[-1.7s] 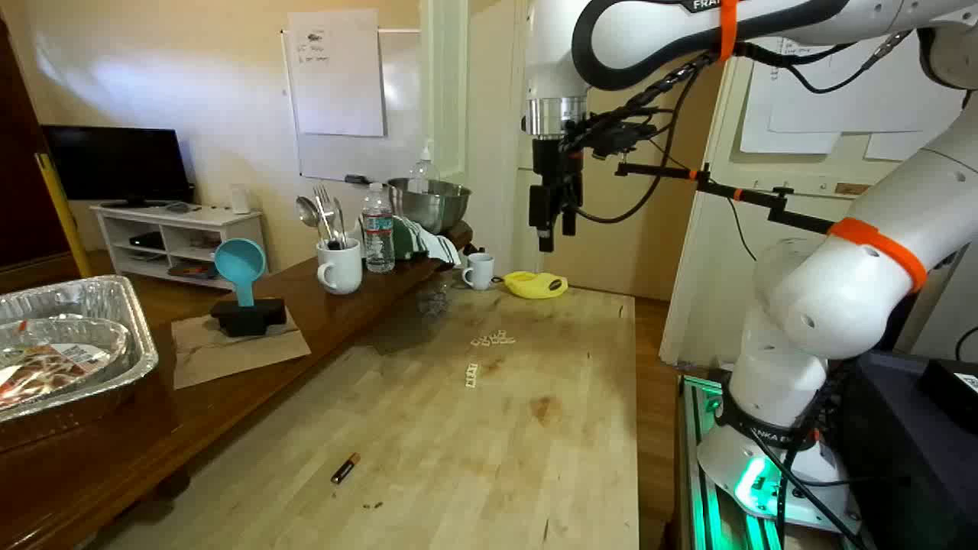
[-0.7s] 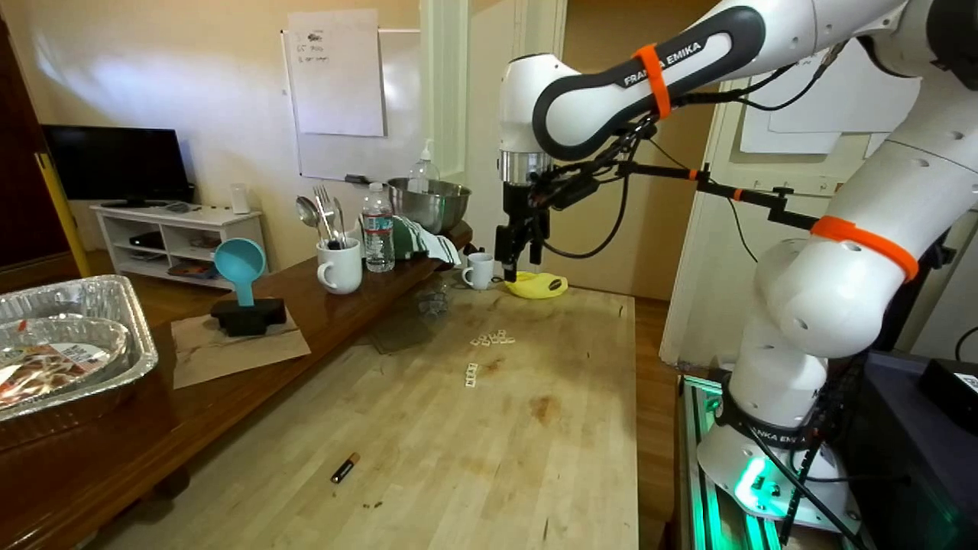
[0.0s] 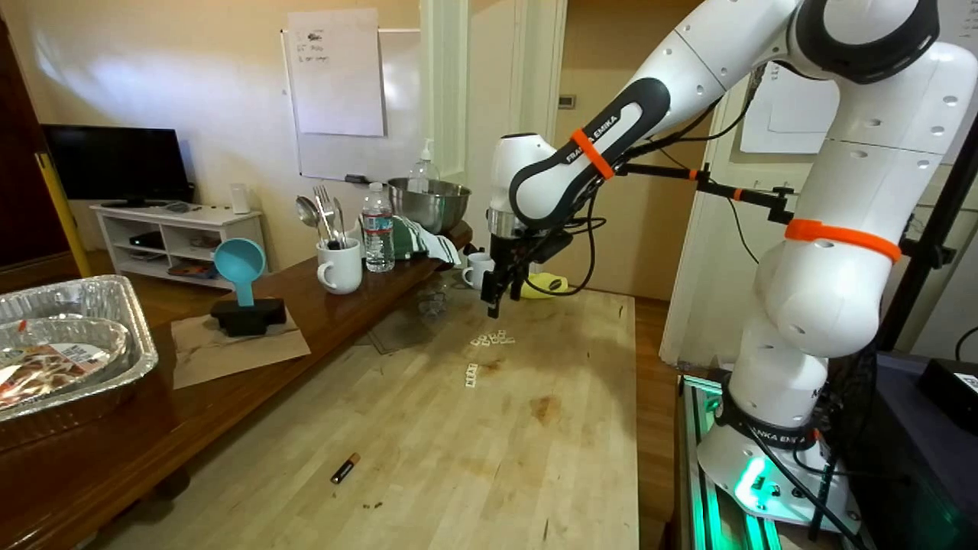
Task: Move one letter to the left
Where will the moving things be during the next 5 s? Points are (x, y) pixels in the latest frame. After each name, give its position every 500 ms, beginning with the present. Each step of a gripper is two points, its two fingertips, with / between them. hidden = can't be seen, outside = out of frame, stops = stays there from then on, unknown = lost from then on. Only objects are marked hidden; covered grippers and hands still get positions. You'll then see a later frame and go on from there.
gripper: (514, 300)/(495, 316) (512, 300)/(493, 316) (509, 309)/(499, 324) (497, 310)/(490, 326) (495, 309)/(488, 326) (489, 319)/(484, 329) (490, 335)/(490, 335) stops

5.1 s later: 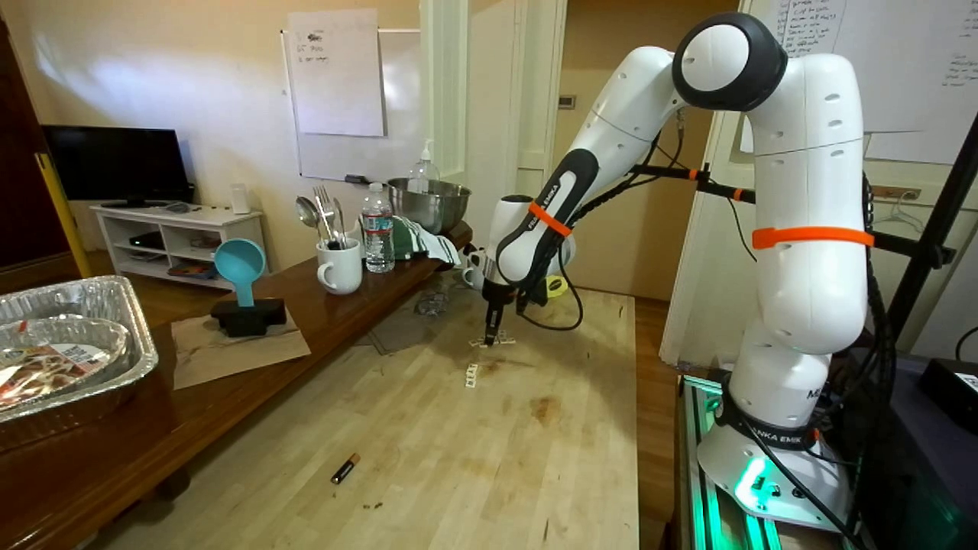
small cream letter tile: (484, 344) (484, 344) (484, 344) (483, 345) (481, 349) (478, 353) (479, 356) (478, 359) stops
gripper: (489, 342)/(489, 343) (486, 344)/(486, 344) (486, 342)/(486, 342) (486, 343)/(486, 343) (481, 348)/(481, 348) (481, 350)/(481, 351) (483, 353)/(483, 353) (482, 356)/(482, 356) stops

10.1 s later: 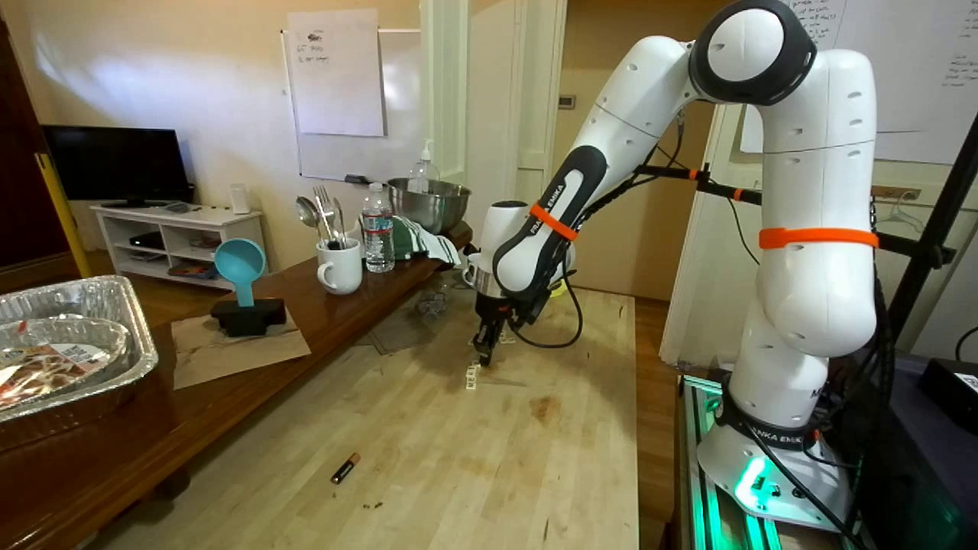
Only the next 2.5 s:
gripper: (485, 362)/(485, 363) (485, 362)/(485, 363) (484, 363)/(484, 363) (484, 363)/(484, 363) (481, 357)/(481, 357) (470, 349)/(467, 355)

